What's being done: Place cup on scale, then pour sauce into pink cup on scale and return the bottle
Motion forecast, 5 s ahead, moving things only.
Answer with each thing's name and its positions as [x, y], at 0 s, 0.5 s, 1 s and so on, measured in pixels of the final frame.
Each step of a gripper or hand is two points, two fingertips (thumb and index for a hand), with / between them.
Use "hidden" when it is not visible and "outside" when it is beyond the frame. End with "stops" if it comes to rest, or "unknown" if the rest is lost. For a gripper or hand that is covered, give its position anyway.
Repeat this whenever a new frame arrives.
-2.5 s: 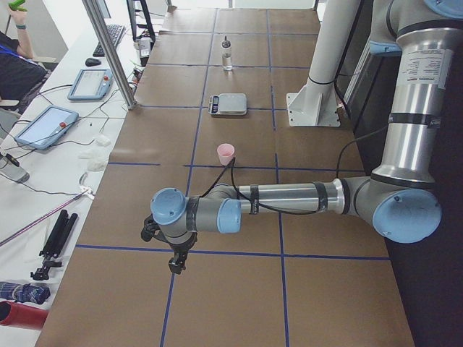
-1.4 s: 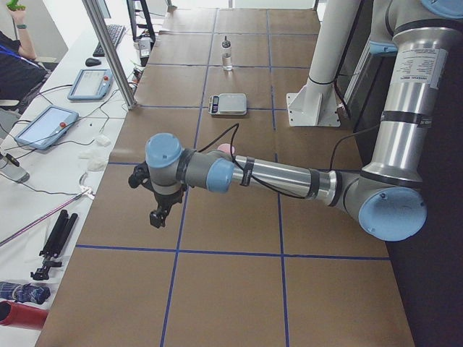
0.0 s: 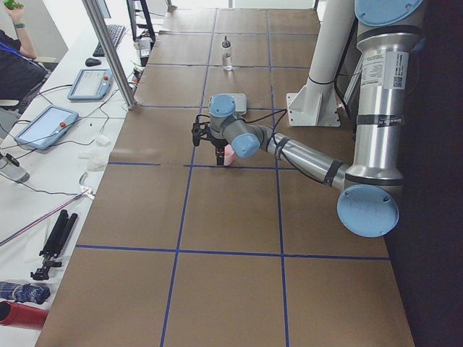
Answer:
pink cup: [226, 154] [226, 154] [226, 154] [226, 154] [226, 154] [225, 147] [222, 128] [219, 108] [219, 99] [222, 97] [225, 95]
robot's left gripper: [219, 163]/[219, 145] [228, 163]/[225, 146] [225, 165]/[223, 148] [225, 166]/[223, 150] [228, 165]/[226, 150] [228, 163]/[227, 153] [229, 154]/[229, 154] [225, 118]/[225, 118] [217, 93]/[217, 93] [224, 93]/[223, 92] [227, 97]/[227, 97]

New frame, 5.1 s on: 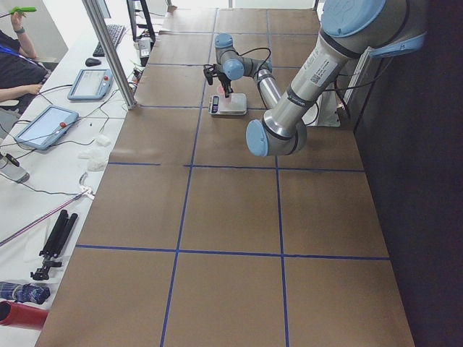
robot's left gripper: [228, 97]/[227, 97] [232, 97]/[232, 97] [233, 100]/[232, 98] [239, 99]/[235, 86] [231, 97]/[229, 83] [221, 104]/[221, 90] [215, 115]/[217, 100] [214, 118]/[217, 104] [213, 128]/[218, 114] [210, 141]/[217, 127] [205, 150]/[213, 136]
robot's right gripper: outside outside outside outside outside [240, 7]/[240, 2] [245, 18]/[244, 13] [246, 35]/[246, 28] [244, 47]/[244, 40] [241, 49]/[240, 41] [239, 53]/[238, 45]

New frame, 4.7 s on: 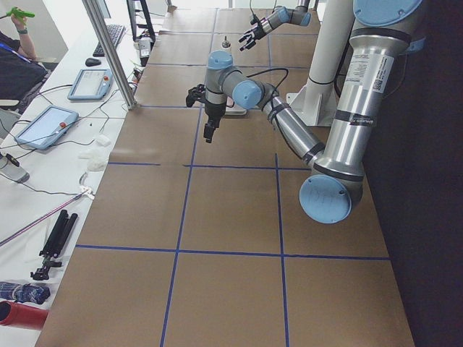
clear sauce bottle: [226, 55] [226, 55] [226, 55] [226, 55] [226, 55] [226, 55] [225, 54] [223, 54] [222, 53] [219, 50] [215, 47]
hand (raised) on the left: [12, 16]/[22, 12] [12, 15]/[23, 10] [12, 15]/[24, 9] [12, 17]/[22, 11] [10, 15]/[21, 9] [8, 13]/[20, 7] [12, 16]/[24, 10] [15, 19]/[27, 13] [19, 22]/[30, 15] [19, 23]/[30, 18] [19, 25]/[30, 20]
robot's left gripper: [209, 142]/[216, 128] [204, 154]/[213, 140] [202, 159]/[211, 145] stops
robot's right gripper: [240, 50]/[239, 42] [239, 54]/[238, 46] [237, 58]/[236, 49] [234, 57]/[233, 48] [229, 60]/[228, 50] [227, 59]/[226, 50] [226, 60]/[226, 50] [225, 60]/[225, 51] [219, 58]/[219, 52] [215, 54]/[214, 47] [213, 52]/[212, 44]

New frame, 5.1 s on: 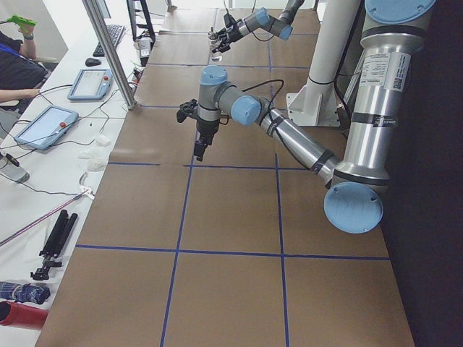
clear sauce bottle: [215, 46] [212, 48] [216, 50] [218, 52] [221, 54] [223, 57] [224, 59] [225, 61] stops
green-handled reacher tool: [19, 21] [19, 20] [22, 24] [24, 27] [25, 30] [26, 32] stops
hand (raised) on the left: [19, 25]/[30, 20] [19, 25]/[30, 19] [23, 28]/[36, 22] [25, 31]/[38, 25] [25, 33]/[40, 27] [26, 35]/[42, 30] [26, 36]/[43, 30] stops
robot's left gripper: [199, 160]/[209, 146] [191, 173]/[205, 159] [178, 217]/[194, 199] [169, 235]/[183, 214] [165, 243]/[179, 221] [166, 246]/[179, 224] stops
robot's right gripper: [212, 52]/[211, 44] [211, 54]/[208, 44] [212, 60]/[209, 49] [213, 62]/[210, 51] [218, 64]/[217, 53] stops

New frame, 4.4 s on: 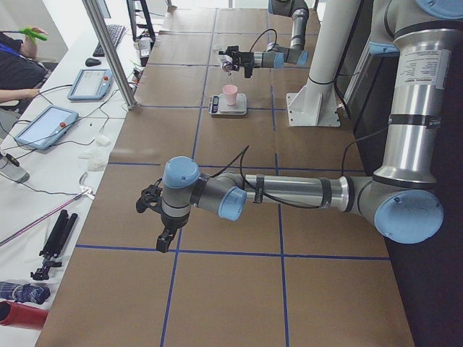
clear sauce bottle: [226, 62] [226, 63] [226, 63] [225, 62] [224, 62] [225, 63] [226, 65] [226, 61] [225, 52] stops
robot's right gripper: [220, 63]/[219, 54] [220, 63]/[218, 54] [220, 64]/[218, 54] [220, 64]/[219, 54] [220, 65]/[219, 55] [221, 68]/[220, 57] [223, 70]/[221, 59] [225, 69]/[224, 60] [223, 57]/[223, 50] [221, 57]/[223, 52] [220, 53]/[222, 48]

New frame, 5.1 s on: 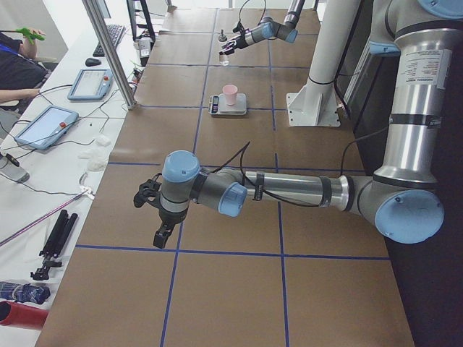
green-handled reacher tool: [25, 33] [25, 33] [25, 32] [25, 31] [25, 28] [25, 24] [25, 20] stops
hand (raised) on the left: [25, 37]/[43, 32] [25, 36]/[42, 31] [25, 35]/[42, 30] [25, 35]/[41, 30] [24, 31]/[41, 26] [20, 25]/[28, 15] [16, 18]/[13, 4] [13, 19]/[8, 8] [14, 19]/[9, 9] stops
robot's right gripper: [220, 53]/[222, 48] [220, 54]/[223, 48] [221, 55]/[223, 49] [221, 56]/[224, 51] [222, 57]/[224, 51] [222, 57]/[224, 51] [222, 57]/[225, 49] [223, 57]/[226, 49] [229, 57]/[231, 49] [236, 50]/[237, 41] [240, 33]/[241, 22]

